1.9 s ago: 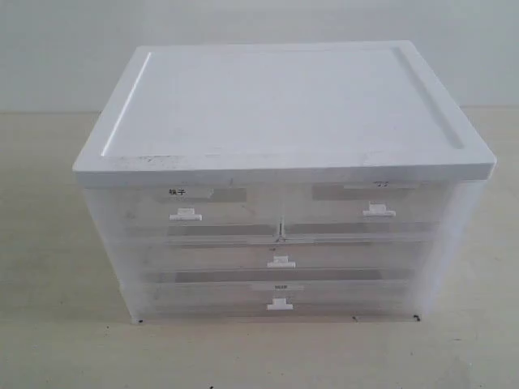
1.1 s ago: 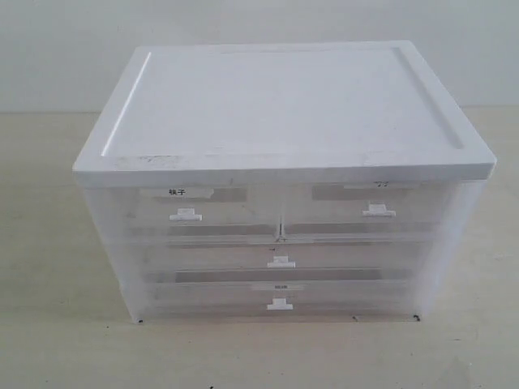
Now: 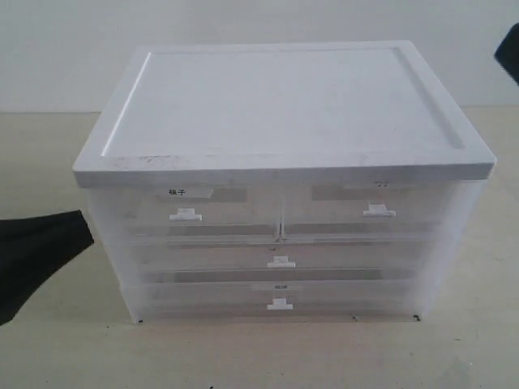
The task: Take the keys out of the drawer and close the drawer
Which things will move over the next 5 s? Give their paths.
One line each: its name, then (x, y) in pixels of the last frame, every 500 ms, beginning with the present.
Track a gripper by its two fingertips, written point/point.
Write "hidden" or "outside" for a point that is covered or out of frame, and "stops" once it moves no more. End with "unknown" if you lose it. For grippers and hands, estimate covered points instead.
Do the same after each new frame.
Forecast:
robot's left gripper: (87, 229)/(89, 233) (171, 237)/(173, 241) (172, 241)/(174, 245) (172, 243)/(174, 247) (173, 239)/(175, 243) stops
robot's right gripper: (501, 38)/(509, 33) outside outside outside (434, 277)/(433, 238) (395, 255)/(393, 220) (381, 246)/(377, 218) (382, 227)/(382, 225) (386, 220)/(390, 183) (380, 223)/(383, 186) (383, 221)/(386, 185)

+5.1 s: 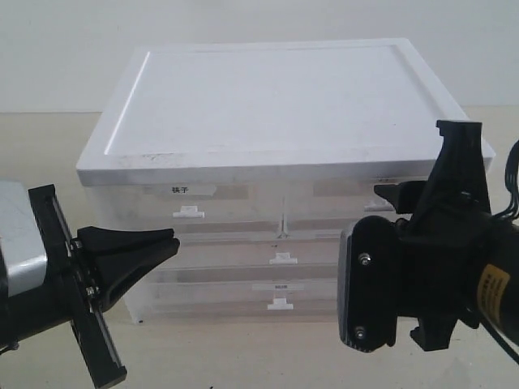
small clear plastic drawer: (366, 184) (365, 180) (371, 189) (377, 197) (377, 198) (377, 198) (377, 198) (379, 204) (388, 220) (400, 239) (412, 258)
keys with blue fob: hidden hidden hidden (374, 172) (374, 172) (374, 172) (374, 172) hidden hidden hidden (395, 234)
robot's right gripper: (382, 221)/(385, 186) (376, 226)/(377, 192) (386, 208)/(386, 206) (429, 267)/(429, 266) (404, 219)/(426, 164) (423, 224)/(429, 171) (408, 225)/(404, 175) (402, 217)/(400, 209) (426, 262)/(425, 258) (445, 309)/(441, 297) (440, 322)/(430, 239)

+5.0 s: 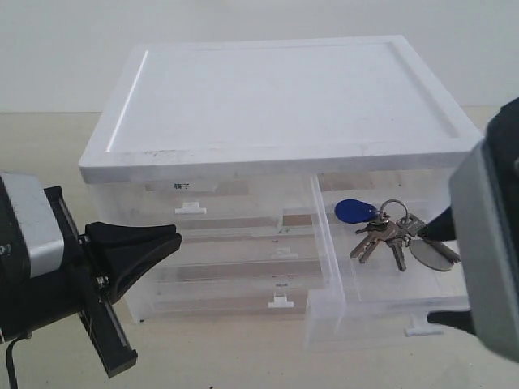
keys with blue fob: (395, 234) (395, 234) (401, 235) (399, 242) (399, 246) (399, 246) (391, 239) (381, 229) (337, 180) (268, 212) (271, 219)
robot's right gripper: (440, 322)/(430, 239) (378, 228)/(417, 191) (373, 223)/(415, 200) (377, 230)/(380, 228) (378, 177)/(378, 177) (370, 237)/(414, 201) (377, 246)/(394, 230) (368, 197)/(378, 184) (319, 120)/(333, 104) (235, 167)/(247, 152) (257, 199)/(267, 185)

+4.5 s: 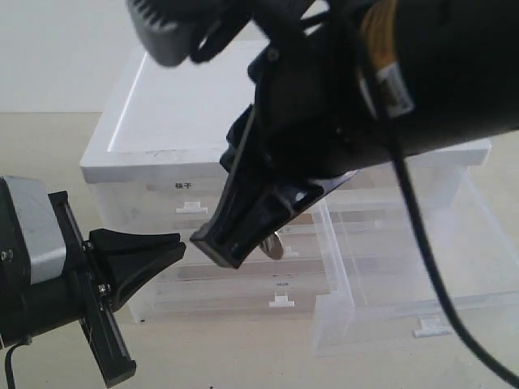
small clear plastic drawer: (418, 260) (418, 260) (418, 260) (418, 260) (418, 260) (412, 253) (395, 230) (379, 204) (367, 180) (368, 177) (368, 176)
keys with blue fob: (268, 212) (271, 219) (275, 226) (288, 386) (288, 386) (288, 386) (288, 386) (288, 386) (288, 386) (288, 386) hidden
robot's left gripper: (180, 244)/(182, 247) (180, 243)/(182, 246) (180, 243)/(182, 246) (180, 243)/(182, 246) (191, 258)/(193, 262) (190, 261)/(192, 264) (190, 261)/(192, 265) (190, 261)/(192, 265) (190, 263)/(191, 266) stops
robot's right gripper: (235, 167)/(247, 152) (257, 199)/(267, 185) (261, 198)/(269, 187) (256, 217)/(292, 170) (301, 203)/(302, 202) (432, 386)/(432, 386) (432, 274)/(432, 274) (419, 214)/(419, 213) (399, 182)/(399, 182) (399, 181)/(399, 181) (357, 324)/(357, 324)

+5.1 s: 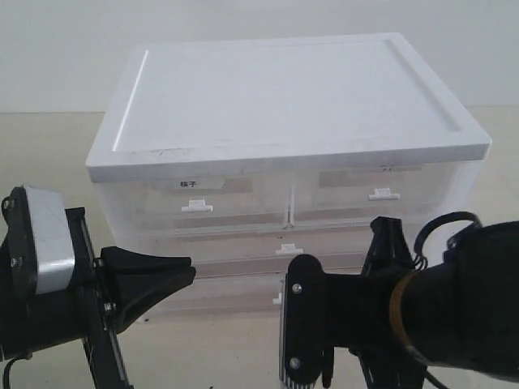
white plastic drawer cabinet: (284, 166) (284, 163) (284, 160) (284, 160) (284, 160) (284, 160) (278, 160) (264, 163) (251, 166) stops
small clear plastic drawer: (368, 176) (368, 172) (367, 168) (367, 168) (367, 168) (367, 168) (361, 169) (346, 173) (332, 177) stops
robot's left gripper: (190, 269)/(192, 273) (192, 267)/(193, 271) (193, 266)/(194, 270) (191, 260)/(192, 264) (29, 114)/(32, 115) (69, 101)/(72, 101) (90, 129)/(93, 129) (81, 107)/(84, 107) (27, 34)/(30, 35) outside outside
robot's right gripper: (355, 331)/(355, 331) (323, 278)/(323, 278) (282, 285)/(283, 285) (289, 151)/(289, 151) outside (494, 88)/(494, 88) (450, 124)/(450, 124) (422, 151)/(422, 151) (500, 69)/(500, 69) outside outside

